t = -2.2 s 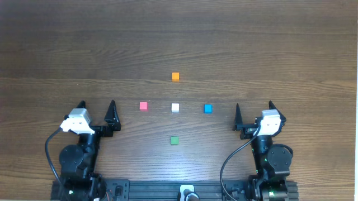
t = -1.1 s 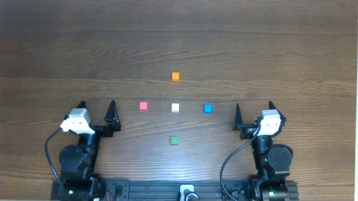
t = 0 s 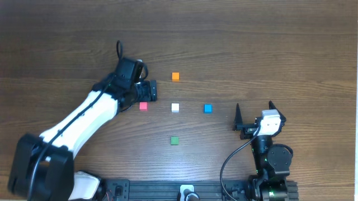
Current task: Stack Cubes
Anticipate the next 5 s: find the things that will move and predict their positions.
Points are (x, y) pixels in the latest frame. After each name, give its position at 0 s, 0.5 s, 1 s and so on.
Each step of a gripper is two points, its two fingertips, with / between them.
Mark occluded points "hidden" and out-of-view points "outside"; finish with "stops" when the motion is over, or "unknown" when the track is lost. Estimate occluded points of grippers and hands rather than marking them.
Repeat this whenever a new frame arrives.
robot's left gripper: (133, 89)/(156, 88) (134, 104)/(155, 102) (136, 105)/(157, 104) (138, 106)/(153, 106) (143, 106)/(148, 105) (146, 102)/(151, 101) (168, 94)/(173, 94) (175, 102)/(180, 101) (175, 105)/(180, 105) stops

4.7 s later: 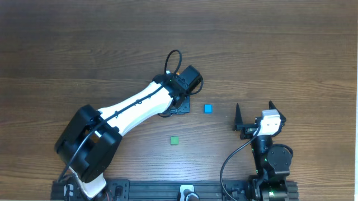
robot's left gripper: (175, 106)/(180, 106) (175, 105)/(180, 104) (175, 104)/(180, 104) (175, 105)/(180, 105) (175, 105)/(180, 105) (175, 105)/(180, 104) (172, 105)/(182, 105) (170, 88)/(183, 86) (168, 69)/(179, 67) (173, 73)/(183, 72) (173, 74)/(183, 73)

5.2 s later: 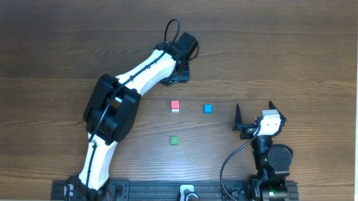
robot's left gripper: (172, 77)/(181, 76) (174, 77)/(179, 77) (173, 78)/(178, 77) (180, 80)/(185, 79) (176, 100)/(181, 99) (174, 102)/(179, 102) stops

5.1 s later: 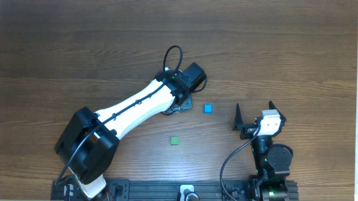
robot's left gripper: (175, 103)/(180, 102) (175, 103)/(180, 102) (175, 103)/(180, 103) (174, 103)/(181, 102) (169, 104)/(185, 101) (151, 73)/(175, 65) (85, 38)/(113, 21) (68, 76)/(98, 69) (83, 100)/(113, 101) (88, 102)/(117, 103) (88, 100)/(117, 102)

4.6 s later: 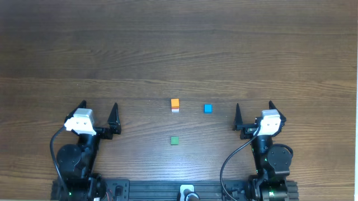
robot's right gripper: (239, 105)/(268, 102) (239, 105)/(268, 102) (239, 105)/(269, 102) (237, 102)/(266, 99) (220, 95)/(247, 91) (173, 131)/(198, 125) (163, 138)/(189, 135) (164, 136)/(189, 137) (161, 140)/(187, 139) stops

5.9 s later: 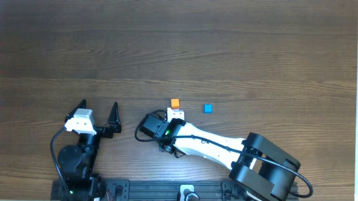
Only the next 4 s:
robot's right gripper: (169, 141)/(182, 140) (173, 141)/(178, 141) (178, 137)/(182, 137) (175, 100)/(180, 100) (172, 101)/(176, 100) stops

